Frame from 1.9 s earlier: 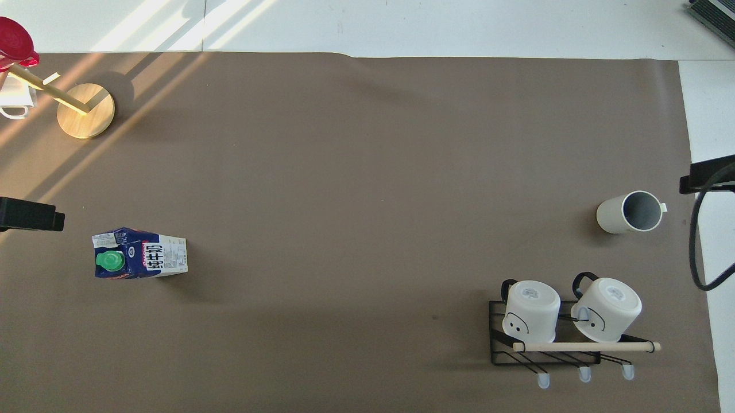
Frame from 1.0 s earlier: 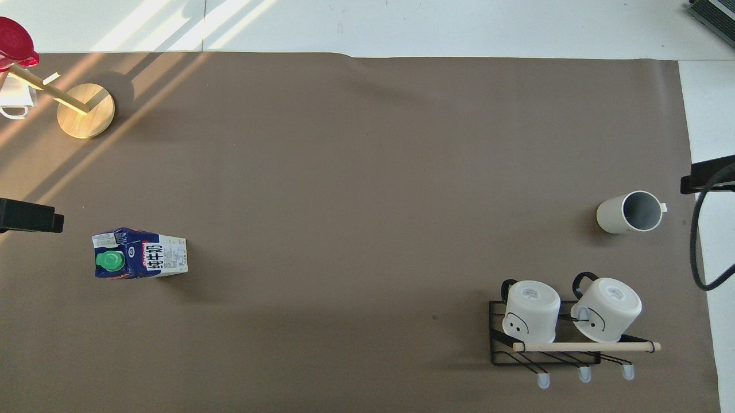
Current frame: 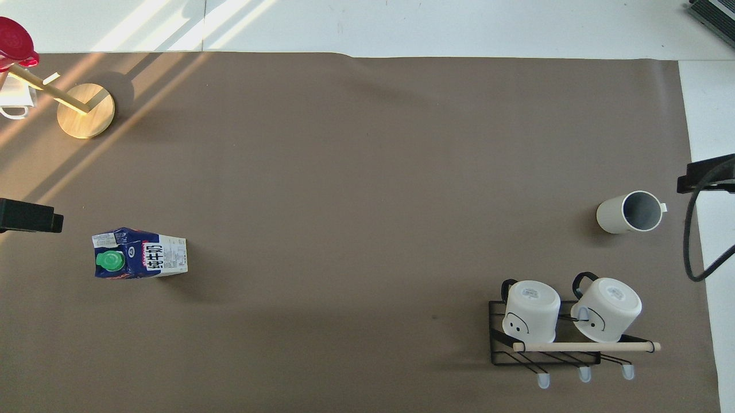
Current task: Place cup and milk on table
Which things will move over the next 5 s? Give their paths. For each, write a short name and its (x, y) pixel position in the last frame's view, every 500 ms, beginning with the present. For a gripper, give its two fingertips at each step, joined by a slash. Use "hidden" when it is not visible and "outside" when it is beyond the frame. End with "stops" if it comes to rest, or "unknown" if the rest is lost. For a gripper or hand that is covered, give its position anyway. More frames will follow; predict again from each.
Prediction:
white mug with grey interior: (630, 213) (630, 213) (630, 213) (630, 213) (630, 213) (630, 213) (630, 213) (631, 214) (630, 214) (604, 203) (541, 203)
robot's left gripper: (51, 224)/outside (51, 224)/outside (51, 224)/outside (51, 224)/outside (51, 224)/outside (51, 224)/outside (75, 225)/(8, 224) (121, 223)/(62, 224) (132, 222)/(73, 223) (125, 244)/(69, 242) (127, 254)/(74, 251)
robot's right gripper: outside/(683, 185) outside/(678, 192) (699, 210)/(646, 203) (687, 216)/(639, 210) (673, 212)/(626, 207) (657, 210)/(612, 205) (645, 212)/(603, 207) (626, 213)/(611, 212) (619, 212)/(618, 212) (596, 196)/(594, 195) (523, 194)/(521, 194)

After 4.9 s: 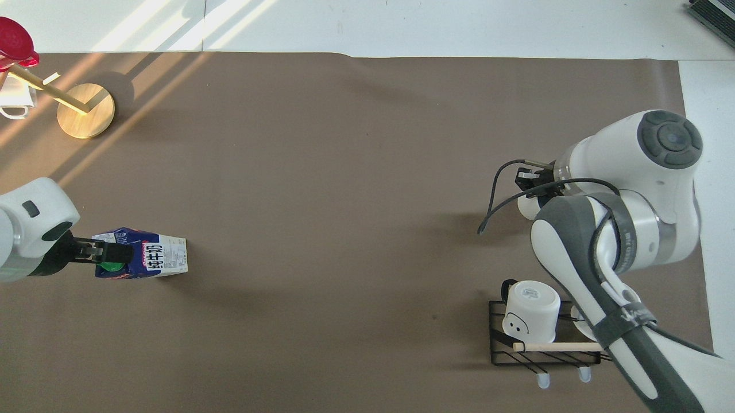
white mug with grey interior: (541, 203) hidden hidden hidden hidden hidden hidden (367, 241) stops
blue milk carton with green cap: (140, 254) (140, 254) (141, 253) (141, 252) (139, 250) (139, 250) (140, 249) (139, 245) (156, 243) (215, 250) (266, 249)
robot's left gripper: (125, 253)/(72, 250) (137, 254)/(86, 249) (146, 255)/(104, 249) (144, 251)/(108, 246) (137, 241)/(101, 237) (141, 243)/(102, 238) (138, 244)/(106, 236) (133, 242)/(110, 236) (127, 232)/(104, 229) (204, 241)/(181, 243) (273, 241)/(250, 244)
robot's right gripper: (531, 194)/(529, 193) (450, 198)/(449, 198) (383, 215)/(382, 215) (358, 228)/(356, 227) (353, 238)/(349, 236) (366, 242)/(334, 227) (419, 212)/(374, 191) (528, 183)/(474, 165) (659, 173)/(597, 158) (722, 191)/(652, 176) (728, 199)/(656, 188)

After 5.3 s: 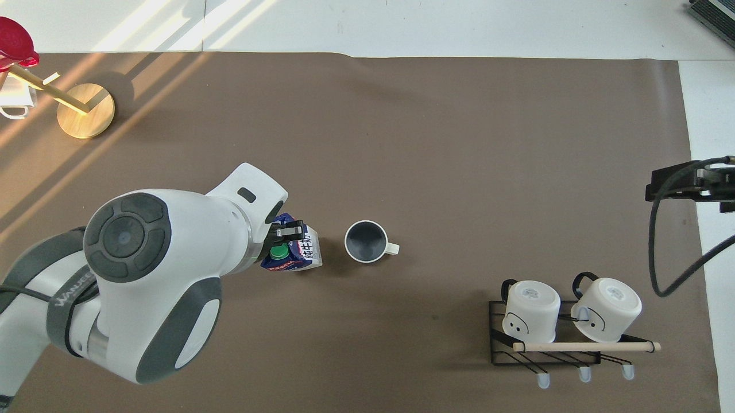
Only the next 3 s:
robot's left gripper: (287, 234)/(265, 237) (294, 235)/(274, 239) (295, 237)/(274, 241) (305, 235)/(260, 243) (296, 242)/(243, 252) (178, 237)/(116, 237) (87, 237)/(19, 230)

